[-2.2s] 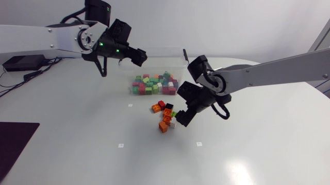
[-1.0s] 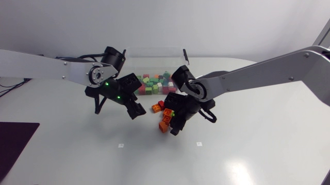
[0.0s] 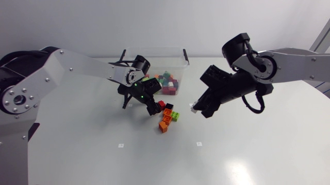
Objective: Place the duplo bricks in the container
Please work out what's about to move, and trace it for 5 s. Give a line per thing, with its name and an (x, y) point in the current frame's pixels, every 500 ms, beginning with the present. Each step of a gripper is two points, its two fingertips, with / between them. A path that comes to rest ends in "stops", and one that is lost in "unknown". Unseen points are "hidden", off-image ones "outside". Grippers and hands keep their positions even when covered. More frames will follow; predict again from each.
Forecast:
white duplo brick: (194, 109) (191, 78) (181, 61) (171, 64) (164, 83) (161, 87) stops
orange duplo brick: (156, 108) (154, 108) (146, 100) (140, 78) (137, 51) (139, 42) (140, 47) (138, 63) (137, 77) hidden hidden
lime green duplo brick: (175, 116) (175, 116) (175, 116) (175, 116) (175, 116) (175, 116) (175, 116) (175, 116) (176, 115) (183, 107) (190, 99)
robot's left gripper: (154, 103)/(160, 115) (154, 110)/(157, 115) (145, 102)/(147, 107) (136, 87)/(139, 92) (133, 54)/(138, 58) (136, 44)/(141, 47) (137, 46)/(147, 50) (129, 44)/(144, 54) (138, 84)/(148, 98) (151, 101)/(159, 114) (155, 98)/(163, 110)
robot's right gripper: (194, 110)/(198, 105) (193, 72)/(199, 69) (180, 60)/(186, 58) (168, 58)/(174, 55) (161, 57)/(176, 51) (169, 65)/(187, 57) (175, 109)/(189, 97) (176, 129)/(185, 115) (173, 124)/(179, 113) (181, 119)/(184, 115) (190, 106)/(193, 101)

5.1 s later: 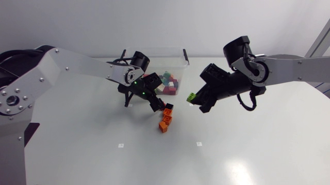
lime green duplo brick: (191, 98) (192, 88) (194, 77) (189, 59) (176, 54) (166, 68) (165, 85) (165, 88) stops
red duplo brick: (161, 105) (162, 106) (162, 106) (157, 102) (147, 90) (142, 74) (141, 57) (142, 49) hidden (145, 79) (145, 79)
robot's left gripper: (156, 97)/(164, 109) (158, 98)/(166, 109) (160, 104)/(165, 111) (155, 104)/(158, 108) (147, 86)/(150, 91) (141, 78)/(145, 83) (136, 44)/(141, 47) (140, 50)/(146, 53) (137, 47)/(150, 53) (122, 39)/(139, 49) (119, 65)/(133, 79)
robot's right gripper: (191, 104)/(195, 99) (191, 85)/(195, 81) (192, 84)/(197, 79) (188, 59)/(193, 55) (174, 56)/(180, 54) (163, 58)/(172, 55) (164, 62)/(180, 55) (173, 93)/(187, 83) (175, 117)/(185, 105) (171, 113)/(179, 102) (168, 112)/(173, 105)

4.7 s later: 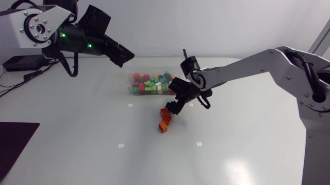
black duplo brick: (170, 106) (169, 106) (184, 105) (196, 94) (202, 92) (192, 80) (181, 68) (171, 56) (172, 72) (173, 81) (173, 81)
orange duplo brick: (163, 127) (163, 127) (163, 127) (163, 127) hidden hidden hidden (146, 83) (144, 59) (145, 46) (147, 72)
robot's left gripper: (119, 47)/(135, 59) (128, 84)/(139, 102) (149, 120)/(156, 137) (156, 118)/(166, 132) (159, 125)/(166, 135) (155, 129)/(158, 134) (144, 110)/(149, 116) (141, 85)/(147, 90) (137, 55)/(142, 58) (141, 49)/(147, 51) (134, 50)/(149, 55)
robot's right gripper: (168, 112)/(176, 100) (169, 111)/(172, 106) (184, 110)/(187, 106) (196, 100)/(200, 95) (201, 99)/(205, 94) (199, 74)/(204, 71) (179, 63)/(184, 60) (169, 61)/(175, 58) (166, 56)/(181, 49) (167, 92)/(182, 81) (166, 126)/(177, 112)

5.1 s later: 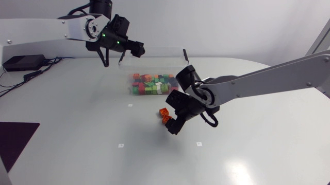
orange duplo brick: (167, 120) (167, 119) (179, 105) (190, 91) (200, 76) (200, 61) (188, 52) (172, 62) (172, 82) (173, 87) (173, 87)
orange duplo brick: (164, 112) (164, 112) (164, 112) (164, 112) (164, 112) (164, 113) (158, 103) (145, 78) (137, 53) (136, 59) (137, 72)
robot's left gripper: (131, 49)/(146, 54) (126, 70)/(140, 83) (141, 99)/(150, 115) (155, 106)/(162, 121) (159, 107)/(165, 119) (161, 114)/(164, 120) (154, 108)/(157, 114) (142, 83)/(146, 88) (131, 53)/(137, 57) (139, 49)/(144, 51) (131, 51)/(146, 58)
robot's right gripper: (167, 130)/(177, 116) (166, 127)/(173, 118) (175, 125)/(179, 120) (193, 103)/(197, 99) (199, 84)/(204, 80) (202, 68)/(207, 64) (187, 60)/(192, 57) (168, 62)/(175, 59) (168, 63)/(183, 56) (182, 74)/(199, 64) (203, 80)/(222, 70)

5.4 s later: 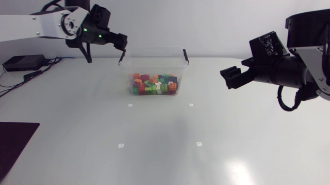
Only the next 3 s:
robot's left gripper: (110, 39)/(128, 46) (78, 36)/(101, 43) (53, 45)/(81, 52) (32, 58)/(64, 65) (23, 75)/(58, 82) (32, 102)/(64, 105) (41, 115)/(70, 116)
robot's right gripper: (218, 76)/(241, 66) (235, 75)/(260, 66) (247, 80)/(276, 71) (255, 90)/(287, 80) (258, 99)/(291, 90) (258, 111)/(289, 107) (257, 116)/(286, 115)

